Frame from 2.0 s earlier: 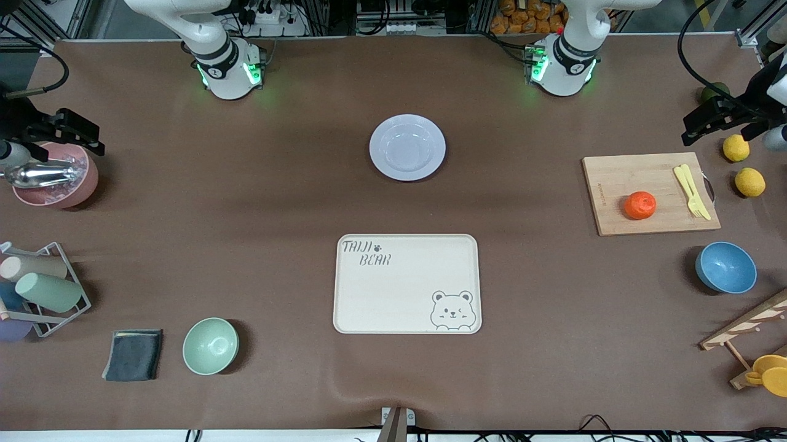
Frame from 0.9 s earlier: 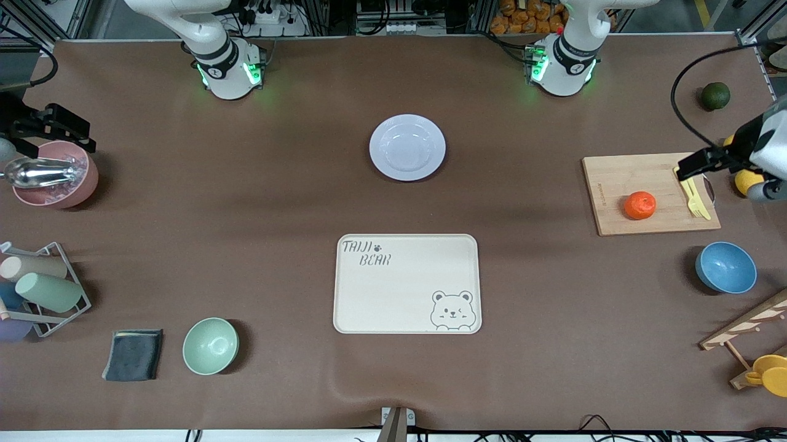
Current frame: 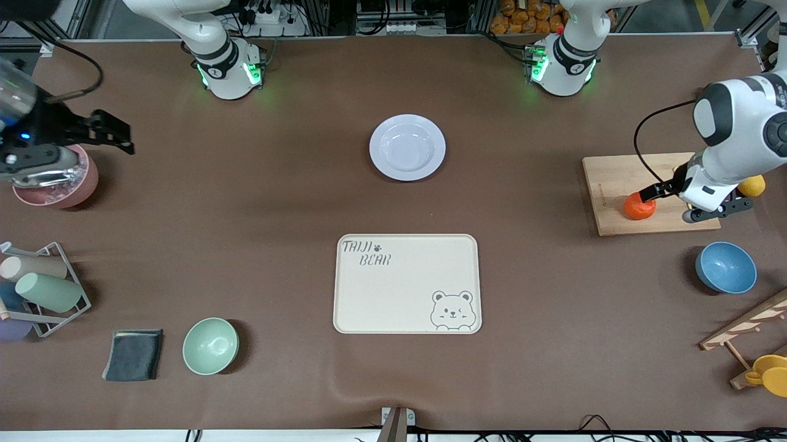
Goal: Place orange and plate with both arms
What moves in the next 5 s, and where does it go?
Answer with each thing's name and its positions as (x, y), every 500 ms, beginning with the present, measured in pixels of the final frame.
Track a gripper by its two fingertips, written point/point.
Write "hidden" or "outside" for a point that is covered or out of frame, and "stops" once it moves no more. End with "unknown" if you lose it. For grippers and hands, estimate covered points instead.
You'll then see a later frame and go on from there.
orange: (639, 205) (639, 205) (639, 205) (639, 205) (641, 205) (644, 213) (600, 214) hidden hidden hidden hidden
robot's left gripper: (645, 199)/(679, 190) (641, 205)/(673, 196) (636, 210)/(668, 202) (630, 212)/(661, 204) (630, 211)/(653, 205) (633, 218)/(656, 213) (604, 217)/(630, 215) (518, 200)/(543, 197) (446, 164)/(468, 155) (395, 143)/(414, 133) (387, 161)/(410, 146)
robot's right gripper: (79, 159)/(129, 150) (157, 189)/(202, 174) (185, 188)/(227, 171) (200, 191)/(238, 174) (182, 198)/(219, 185) (158, 203)/(195, 194) (143, 200)/(178, 193) (156, 197)/(189, 190) (166, 188)/(190, 183) (218, 177)/(235, 173) (245, 170)/(260, 165)

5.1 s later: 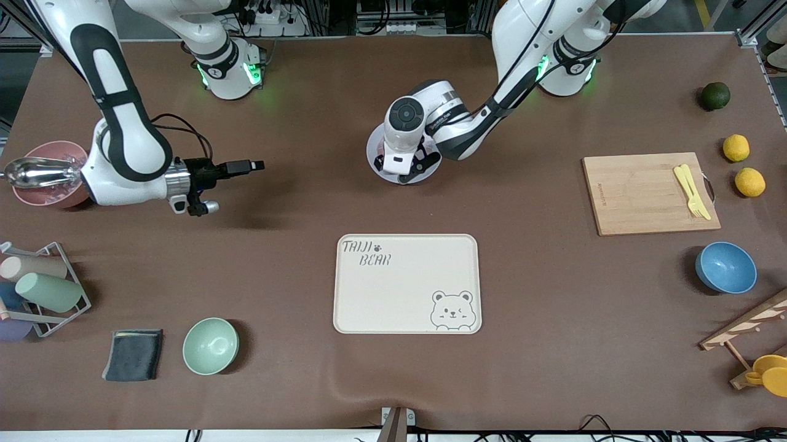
orange: hidden (397, 153) (397, 153) (397, 153) (398, 154) (403, 156) (409, 167) (415, 199) (420, 230) (419, 256) (418, 281)
pale lavender plate: (405, 150) (405, 150) (405, 150) (405, 150) (405, 150) (409, 152) (412, 162) (410, 191) (409, 220) (408, 247) (407, 273)
robot's left gripper: (385, 165)/(409, 148) (398, 170)/(424, 150) (477, 203)/(509, 180) (572, 212)/(614, 195) (665, 180)/(716, 172) (678, 160)/(732, 155) (691, 150)/(747, 146) (690, 147)/(745, 143) (691, 144)/(745, 140) stops
robot's right gripper: (249, 169)/(264, 164) (292, 163)/(309, 158) (337, 154)/(356, 151) (360, 147)/(377, 145) (369, 143)/(386, 141) (383, 144)/(388, 143) (387, 146)/(389, 145) (390, 166)/(391, 165) (382, 208)/(383, 208) (382, 256)/(383, 257) (381, 263)/(383, 263)

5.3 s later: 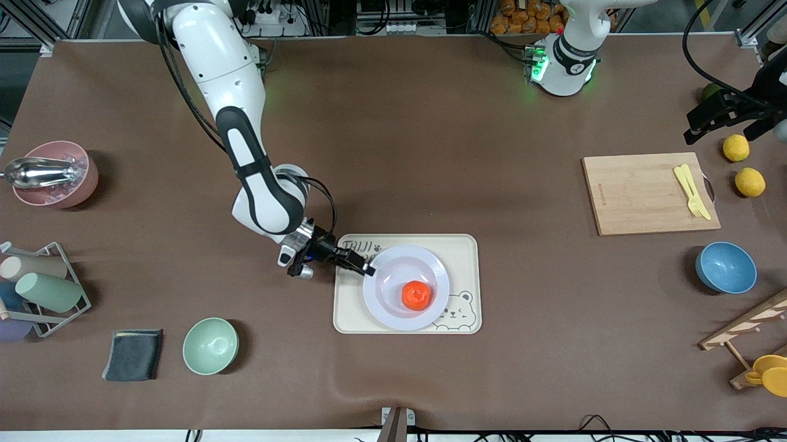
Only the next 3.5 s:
robot's right gripper: (369, 273)/(375, 273) (321, 287)/(343, 285) (248, 278)/(275, 270) (129, 237)/(165, 224) (69, 188)/(114, 181) (9, 158)/(59, 154) (2, 156)/(54, 152) (2, 156)/(53, 151)

